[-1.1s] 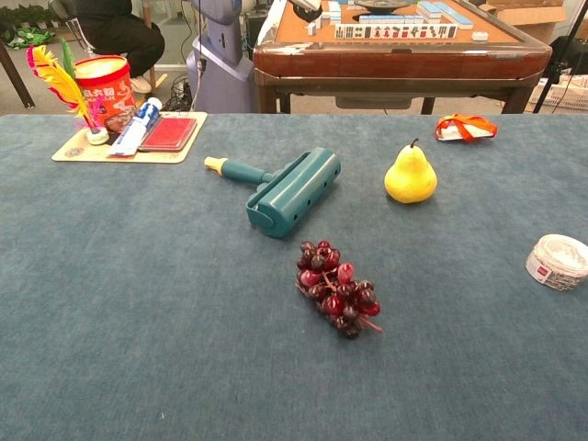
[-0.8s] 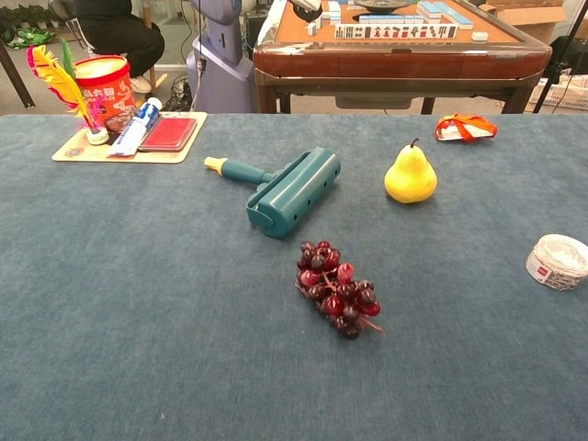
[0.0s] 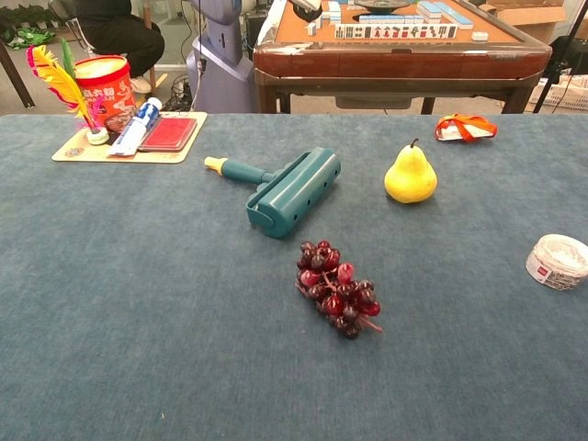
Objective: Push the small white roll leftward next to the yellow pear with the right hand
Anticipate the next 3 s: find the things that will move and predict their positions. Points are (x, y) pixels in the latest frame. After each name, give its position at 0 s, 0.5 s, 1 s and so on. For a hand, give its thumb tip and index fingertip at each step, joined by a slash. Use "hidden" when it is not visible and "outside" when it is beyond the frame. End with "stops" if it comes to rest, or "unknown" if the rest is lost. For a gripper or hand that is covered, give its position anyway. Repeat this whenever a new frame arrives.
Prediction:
small round clear box of paper clips: (559, 262) (559, 262) (553, 261) (519, 255) (454, 246) (413, 234) (391, 225)
right robot hand: outside outside outside (551, 255)/(575, 223) (482, 251)/(510, 219) (438, 241)/(462, 208) (419, 234)/(444, 201)

